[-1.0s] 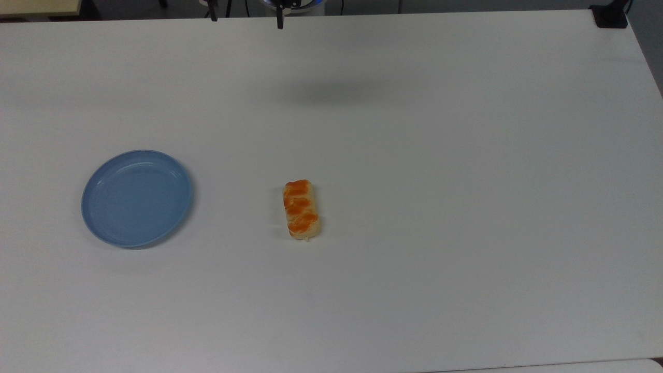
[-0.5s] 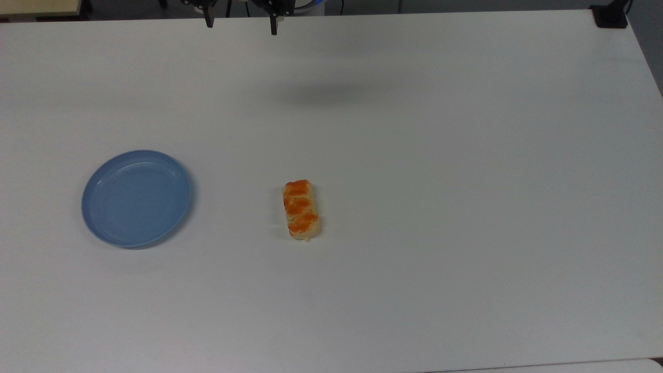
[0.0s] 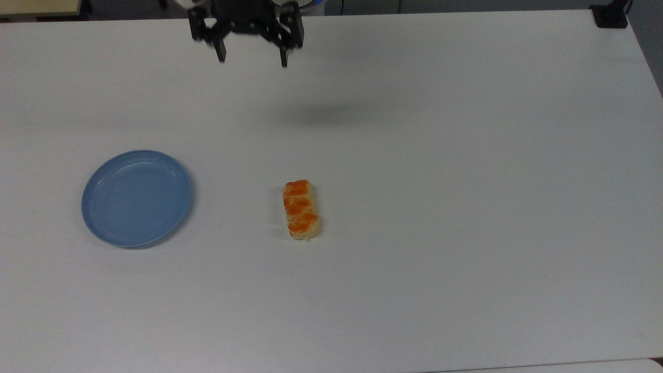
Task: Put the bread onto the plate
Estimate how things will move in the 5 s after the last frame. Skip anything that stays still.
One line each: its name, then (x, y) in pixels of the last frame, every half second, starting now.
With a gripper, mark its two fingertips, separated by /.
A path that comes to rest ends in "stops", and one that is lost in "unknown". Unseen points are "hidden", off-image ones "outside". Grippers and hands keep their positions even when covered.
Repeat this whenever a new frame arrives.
golden bread roll: (301, 209) (301, 209) (301, 209) (301, 211) (300, 215) (256, 212) (179, 197) (152, 192) (146, 200) stops
gripper: (224, 56)/(280, 60) (263, 156)/(314, 156) (287, 198)/(334, 196) (286, 207)/(327, 206) (295, 214)/(310, 213) (252, 209)/(267, 210) (169, 192)/(185, 193) (140, 187)/(156, 187) (137, 198)/(155, 199) (120, 196)/(155, 196) (137, 199)/(189, 201)

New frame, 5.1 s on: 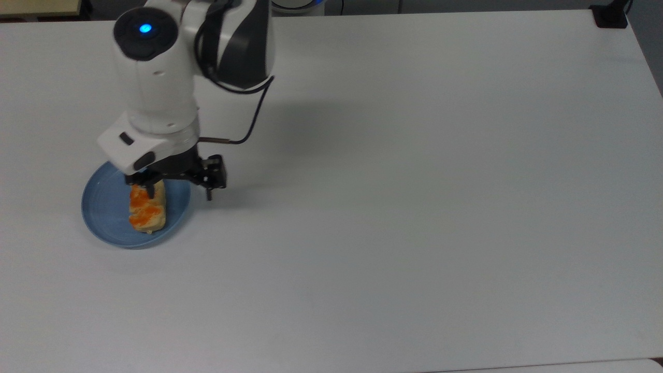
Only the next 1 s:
gripper: (156, 193)/(208, 195) (230, 119)/(287, 126) (223, 52)/(282, 60)

